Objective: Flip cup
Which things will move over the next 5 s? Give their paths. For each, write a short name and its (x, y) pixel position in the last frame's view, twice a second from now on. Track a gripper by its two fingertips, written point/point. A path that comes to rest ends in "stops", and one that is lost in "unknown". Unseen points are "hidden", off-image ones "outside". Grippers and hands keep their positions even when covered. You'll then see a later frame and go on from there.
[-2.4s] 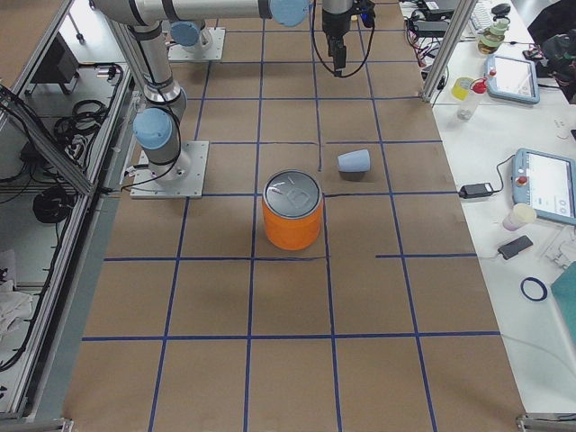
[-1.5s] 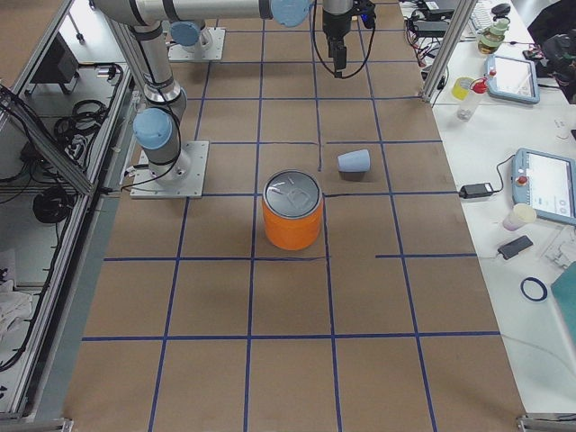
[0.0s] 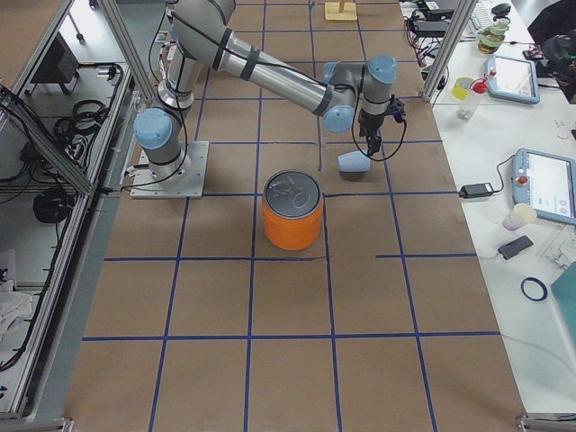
light blue cup: (354, 161) (354, 161) (354, 161) (354, 162) (354, 145) (354, 118) (351, 99) (342, 93) (334, 87) (327, 83) (324, 82)
robot's right gripper: (362, 138)/(369, 156) (355, 149)/(362, 167) (359, 154)/(366, 171) (360, 155)/(366, 172) (363, 146)/(370, 162) (359, 117)/(374, 128) (342, 81)/(360, 86) (326, 69)/(345, 68) (323, 75)/(341, 72) (316, 79)/(334, 76) (315, 80)/(333, 78)

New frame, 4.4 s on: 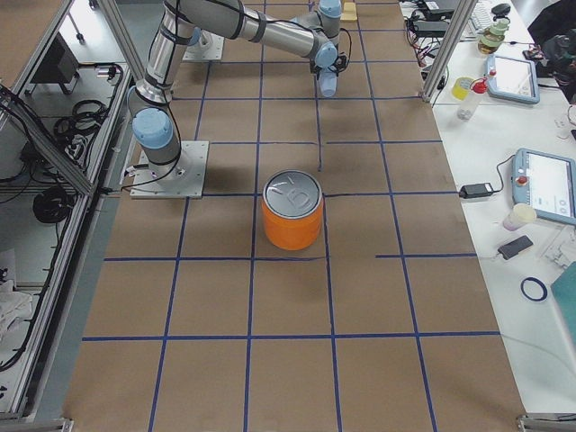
robot's left gripper: outside outside outside outside outside outside (313, 24)/(313, 26) (315, 40)/(315, 41) (320, 50)/(321, 50) (324, 60)/(326, 60) (323, 66)/(326, 66)
robot's right gripper: (318, 79)/(336, 76) (315, 79)/(333, 77) (313, 79)/(333, 78) (312, 67)/(333, 65) (312, 52)/(335, 51) (306, 50)/(330, 57) (303, 54)/(319, 67) (311, 53)/(319, 68) (318, 46)/(321, 64) (322, 44)/(325, 62) (322, 44)/(325, 62)

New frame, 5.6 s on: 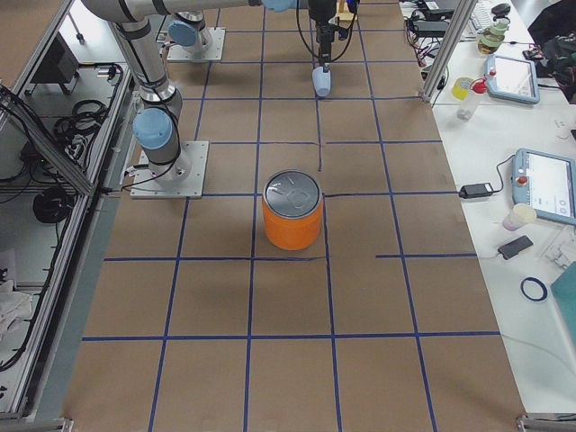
light blue cup: (321, 81) (322, 81) (324, 80) (337, 60) (338, 50) (338, 41) (338, 35) (340, 36) stops
robot's left gripper: (321, 73)/(325, 72) (322, 77)/(325, 76) (325, 73)/(325, 73) (338, 54)/(338, 54) (333, 41)/(333, 42) (330, 35)/(330, 36) (339, 35)/(339, 36) (343, 35)/(343, 36) (342, 30)/(341, 36) outside/(333, 8) outside

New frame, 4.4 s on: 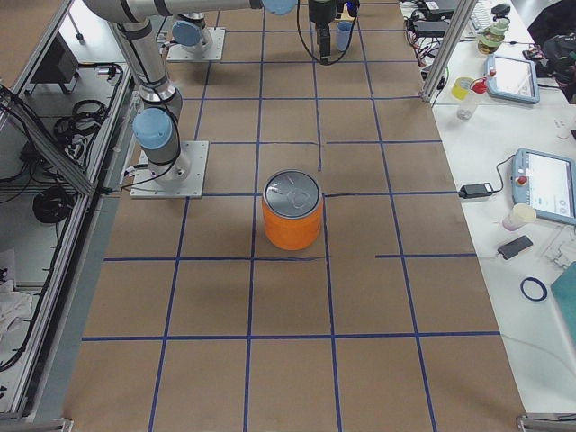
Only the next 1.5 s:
robot's left gripper: (339, 10)/(338, 20) outside outside outside

